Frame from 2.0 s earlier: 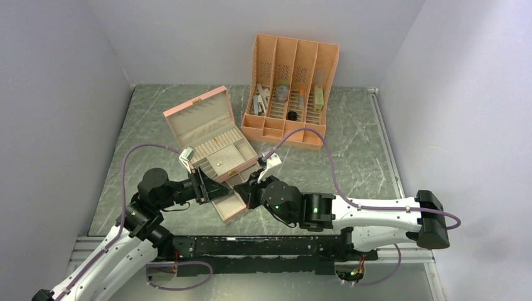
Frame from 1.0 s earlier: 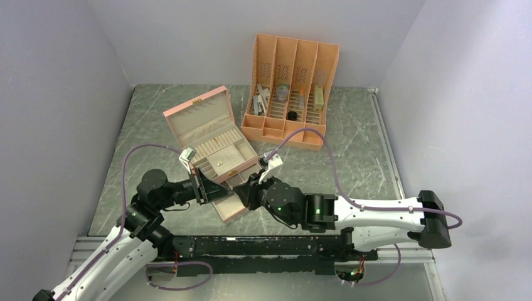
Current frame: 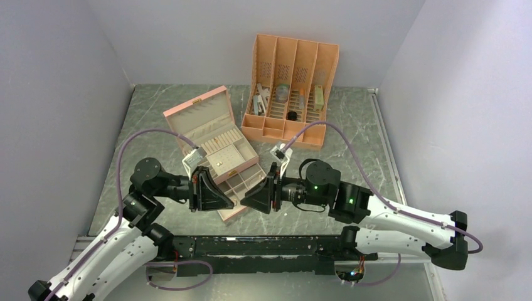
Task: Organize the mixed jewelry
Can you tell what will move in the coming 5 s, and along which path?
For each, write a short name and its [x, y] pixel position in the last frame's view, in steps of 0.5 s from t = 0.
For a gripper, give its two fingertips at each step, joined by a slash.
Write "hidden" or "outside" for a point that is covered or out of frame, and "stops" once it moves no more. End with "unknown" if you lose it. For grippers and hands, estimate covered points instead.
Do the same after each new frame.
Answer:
robot's left gripper: [233, 204]/[233, 204] [232, 206]/[232, 206] [231, 207]/[231, 208] [232, 200]/[230, 210] [214, 177]/[222, 191] [189, 165]/[203, 174] [180, 164]/[196, 171] stops
robot's right gripper: [241, 201]/[245, 194] [233, 210]/[236, 203] [232, 208]/[233, 205] [233, 201]/[233, 201] [224, 169]/[224, 169] [211, 153]/[211, 153] [213, 150]/[213, 150] [213, 146]/[213, 146] stops

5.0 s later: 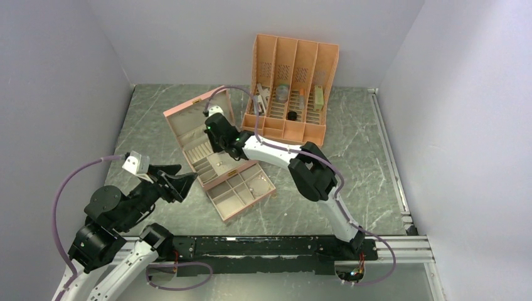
robot's left gripper: [180, 165]/[196, 172] [181, 165]/[196, 172] [181, 165]/[196, 172] [182, 164]/[197, 171] [183, 163]/[199, 169] [183, 163]/[198, 168] [182, 162]/[198, 168] [182, 162]/[198, 168] [182, 162]/[198, 168] [185, 163]/[201, 169] [201, 169]/[214, 175]
robot's right gripper: [214, 144]/[214, 144] [214, 144]/[215, 143] [216, 143]/[221, 141] [236, 148]/[243, 146] [275, 184]/[281, 183] [279, 196]/[285, 196] [275, 194]/[280, 194] [275, 194]/[279, 194] [275, 195]/[275, 195] [279, 207]/[279, 207] [268, 195]/[268, 195]

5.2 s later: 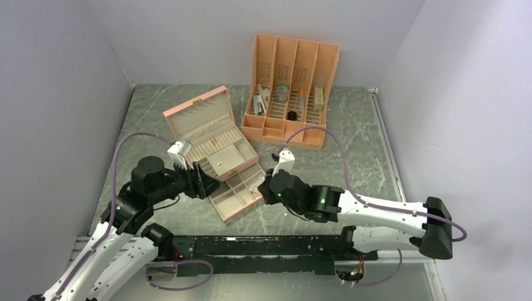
gold ring: hidden hidden hidden [235, 190] [236, 191] [236, 197] [234, 204] [232, 207] [230, 207] [229, 206] [228, 178]
robot's left gripper: [212, 179]/[222, 182] [229, 190]/[235, 191] [233, 189]/[235, 189] [233, 189]/[234, 189] [234, 190]/[234, 190] [234, 195]/[234, 195] [231, 202]/[231, 202] [230, 204]/[230, 204] [229, 205]/[229, 205] [229, 204]/[229, 205] [223, 183]/[225, 195]
robot's right gripper: [259, 187]/[259, 187] [243, 186]/[243, 186] [238, 187]/[238, 187] [237, 187]/[237, 187] [237, 187]/[242, 185] [241, 199]/[246, 195] [236, 206]/[241, 200] [231, 208]/[234, 202] [230, 205]/[232, 203] [231, 204]/[231, 204] [233, 180]/[233, 180]

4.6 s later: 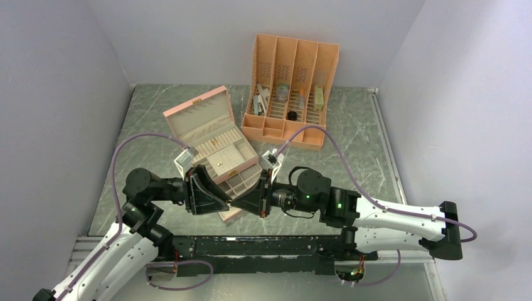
gold ring: [229, 203] [227, 169] hidden hidden hidden hidden hidden hidden [219, 141] stops
robot's left gripper: [231, 199]/[229, 206] [216, 178]/[222, 189] [191, 167]/[206, 172] [186, 165]/[202, 169] stops
robot's right gripper: [232, 201]/[232, 201] [230, 168]/[230, 168] [228, 145]/[228, 145] [222, 140]/[222, 140] [220, 138]/[220, 138] [221, 138]/[221, 138] [221, 140]/[221, 140] [221, 140]/[221, 140] [220, 140]/[223, 138] [227, 148]/[236, 143] [252, 191]/[261, 186]

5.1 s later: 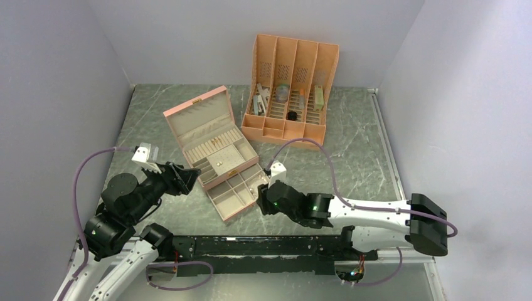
pink divided jewelry drawer: [239, 193] [239, 193] [239, 193] [239, 192] [237, 188] [233, 181] [226, 170] [224, 167] [222, 165] stops
robot's right gripper: [257, 200]/[266, 196] [255, 211]/[264, 207] [250, 211]/[257, 208] [249, 207]/[251, 207] [250, 205]/[250, 205] [244, 196]/[244, 196] [237, 183]/[237, 183] [232, 178]/[233, 178] [230, 178]/[233, 176] [224, 178]/[236, 173] [225, 180]/[240, 174]

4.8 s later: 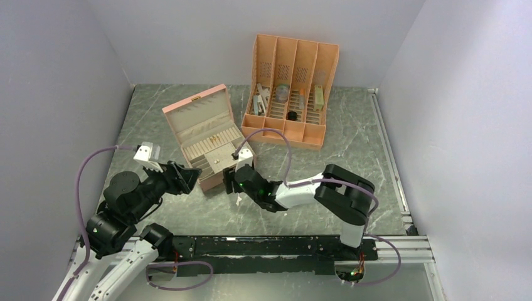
pink jewelry box with hinged lid: [209, 136] [209, 136] [209, 136] [209, 136] [209, 136] [210, 137] [215, 148] [218, 155] stops
robot's left gripper: [184, 165]/[200, 168] [189, 162]/[206, 165] [179, 123]/[197, 123] [182, 74]/[185, 74] [179, 79]/[179, 78] [197, 114]/[197, 114] [205, 120]/[205, 120] [216, 142]/[216, 142] [215, 156]/[216, 156] [214, 163]/[215, 163] [217, 164]/[217, 164]
robot's right gripper: [224, 179]/[238, 173] [227, 181]/[242, 174] [238, 176]/[253, 168] [251, 183]/[265, 175] [254, 185]/[267, 176] [254, 186]/[267, 177] [253, 187]/[266, 178] [255, 182]/[270, 174] [247, 163]/[247, 163] [232, 159]/[232, 159] [230, 159]/[230, 159]

